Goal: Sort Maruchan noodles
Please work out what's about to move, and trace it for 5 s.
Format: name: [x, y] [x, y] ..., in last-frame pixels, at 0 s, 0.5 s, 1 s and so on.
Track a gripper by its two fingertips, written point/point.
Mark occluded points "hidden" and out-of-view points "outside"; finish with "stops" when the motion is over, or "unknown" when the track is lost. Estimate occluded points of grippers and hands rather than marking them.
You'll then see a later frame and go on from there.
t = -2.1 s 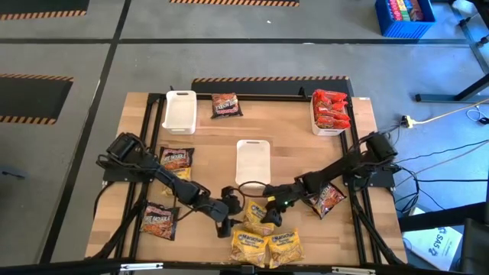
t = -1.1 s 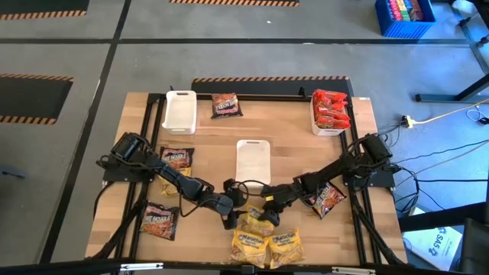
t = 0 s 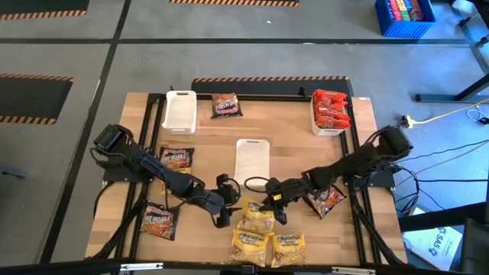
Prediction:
yellow Maruchan noodle packet: [258, 217] [260, 205] [258, 157] [255, 145] stops
robot's left gripper: [241, 196]/[242, 208] [236, 195]/[236, 207] [228, 194]/[226, 205] [234, 174]/[233, 185] [233, 168]/[233, 179] [232, 169]/[233, 179] [233, 169]/[233, 179] [233, 169]/[233, 179] [233, 169]/[233, 179] [233, 165]/[234, 176] [233, 144]/[236, 153]
robot's right gripper: [259, 209]/[259, 208] [262, 196]/[262, 195] [264, 152]/[264, 151] [260, 131]/[260, 130] [256, 138]/[256, 137] [255, 141]/[255, 140] [254, 143]/[254, 142] [255, 139]/[255, 138] stops

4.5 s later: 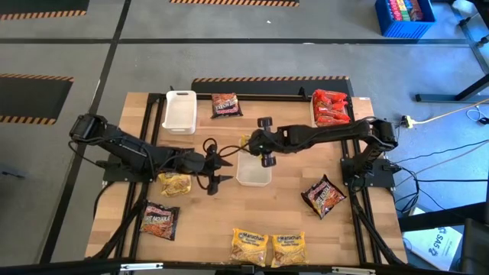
robot's left gripper: [233, 165]/[234, 176] [233, 144]/[236, 153] [240, 143]/[243, 152] [236, 138]/[240, 147] [238, 139]/[242, 148] [238, 140]/[242, 149] [240, 140]/[243, 149] [240, 141]/[244, 150] [240, 145]/[243, 154] [238, 147]/[241, 156] [236, 150]/[239, 159]
robot's right gripper: [256, 140]/[256, 139] [256, 140]/[256, 139] [256, 139]/[256, 138] [258, 137]/[258, 136] [256, 140]/[256, 139] [258, 144]/[258, 143] [258, 142]/[258, 141] [255, 144]/[255, 143] [257, 144]/[257, 143] [256, 146]/[256, 144] [263, 151]/[263, 141]

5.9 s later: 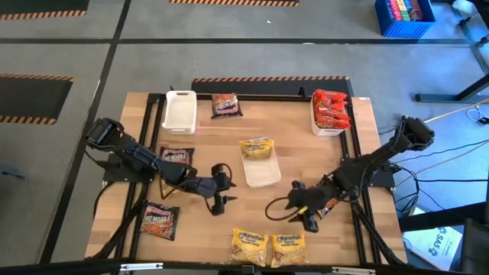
yellow Maruchan noodle packet: [289, 249] [289, 250] [289, 251] [289, 255] [289, 257] [290, 256] [288, 238] [287, 224] [287, 229] [287, 233] [287, 236]
robot's left gripper: [236, 187]/[237, 198] [234, 195]/[234, 206] stops
robot's right gripper: [288, 221]/[286, 211] [287, 239]/[284, 223] [291, 247]/[290, 231] [292, 255]/[290, 242] [290, 253]/[289, 246] [290, 249]/[290, 249] [291, 231]/[291, 231] [289, 216]/[289, 216] [290, 223]/[289, 210] [288, 229]/[289, 212] [286, 238]/[284, 226]

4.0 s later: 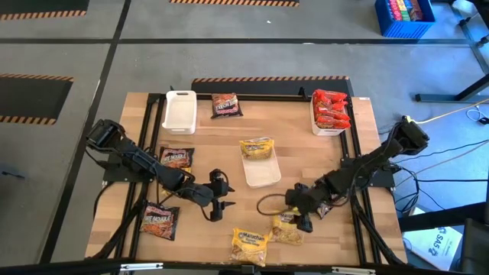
yellow Maruchan noodle packet: [287, 229] [287, 233] [287, 236] [287, 240] [284, 237] [285, 221] [285, 210] [284, 209] stops
robot's right gripper: [290, 223]/[289, 210] [288, 229]/[289, 212] [286, 238]/[284, 226] [285, 239]/[284, 232] [283, 235]/[282, 235] [283, 215]/[283, 215] [282, 206]/[282, 206] [285, 211]/[285, 206] [286, 215]/[285, 198] [286, 211]/[285, 200] [284, 209]/[284, 205]

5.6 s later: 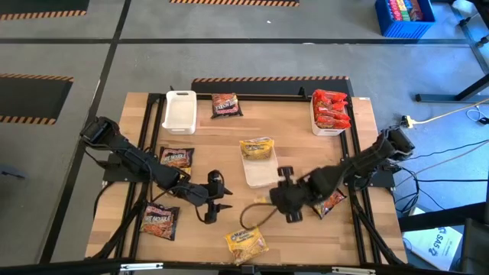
yellow Maruchan noodle packet: [257, 148] [257, 148] [257, 148] [257, 148] hidden hidden hidden hidden hidden [254, 137] [254, 136]
white plastic bin: [260, 163] [260, 163] [260, 163] [260, 162] [259, 161] [259, 160] [259, 158] [259, 156] [258, 154] stops
yellow Maruchan noodle packet: [274, 199] [263, 160] [258, 148] [258, 153] [258, 155] [258, 155] [258, 153] [257, 152] [256, 149] stops
robot's left gripper: [233, 195]/[232, 206] [233, 192]/[233, 204] [233, 192]/[233, 204] [233, 192]/[233, 204] [233, 192]/[233, 204] [233, 192]/[233, 204] [233, 194]/[233, 205] [233, 193]/[233, 205] [233, 193]/[233, 205] [233, 191]/[233, 203] [236, 178]/[239, 188]
robot's right gripper: [277, 198]/[276, 192] [264, 166]/[264, 161] [263, 157]/[263, 151] [262, 160]/[262, 155] [260, 164]/[260, 159] [260, 161]/[260, 156] [261, 160]/[261, 149] [260, 150]/[261, 139] [260, 149]/[261, 137] [267, 150]/[269, 138] [288, 162]/[289, 150]

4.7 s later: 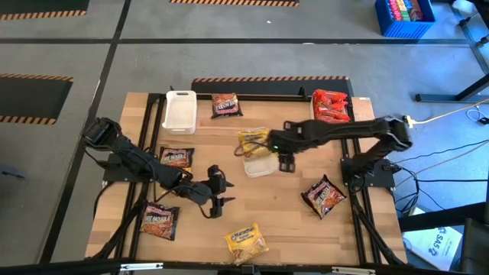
robot's left gripper: [234, 186]/[235, 198] [236, 169]/[240, 178] [233, 154]/[239, 163] [232, 146]/[238, 154] [230, 140]/[236, 147] [233, 172]/[236, 182] [228, 200]/[228, 212] [226, 215]/[225, 226] [222, 223]/[220, 234] [229, 230]/[227, 240] [234, 225]/[235, 233]
robot's right gripper: [280, 155]/[282, 142] [285, 162]/[287, 151] [278, 164]/[279, 153] [275, 166]/[277, 156] [272, 171]/[272, 159] [276, 194]/[275, 181] [264, 220]/[262, 207] [260, 226]/[258, 208] stops

